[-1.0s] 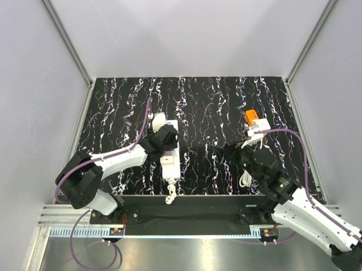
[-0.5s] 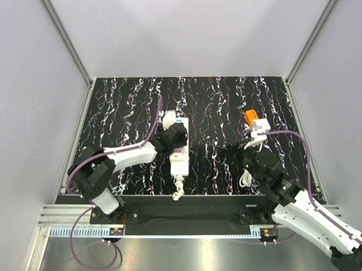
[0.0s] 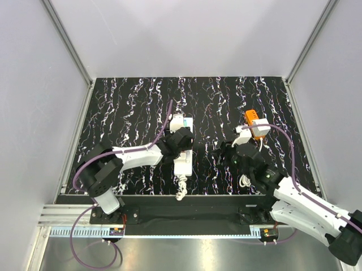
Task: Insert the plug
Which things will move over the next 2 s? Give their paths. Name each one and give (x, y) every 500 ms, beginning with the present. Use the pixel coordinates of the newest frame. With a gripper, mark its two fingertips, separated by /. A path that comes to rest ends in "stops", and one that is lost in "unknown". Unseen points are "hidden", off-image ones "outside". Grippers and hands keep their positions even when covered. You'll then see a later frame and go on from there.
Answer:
white power strip: (184, 147) (184, 148) (177, 151) stops
robot's left gripper: (175, 144)/(187, 144) (174, 151)/(189, 152) (161, 148)/(180, 151) (165, 129)/(183, 135) (151, 137)/(166, 144)
robot's right gripper: (212, 152)/(221, 151) (212, 150)/(225, 149) (213, 149)/(228, 148) (211, 147)/(227, 146) (213, 145)/(228, 145)

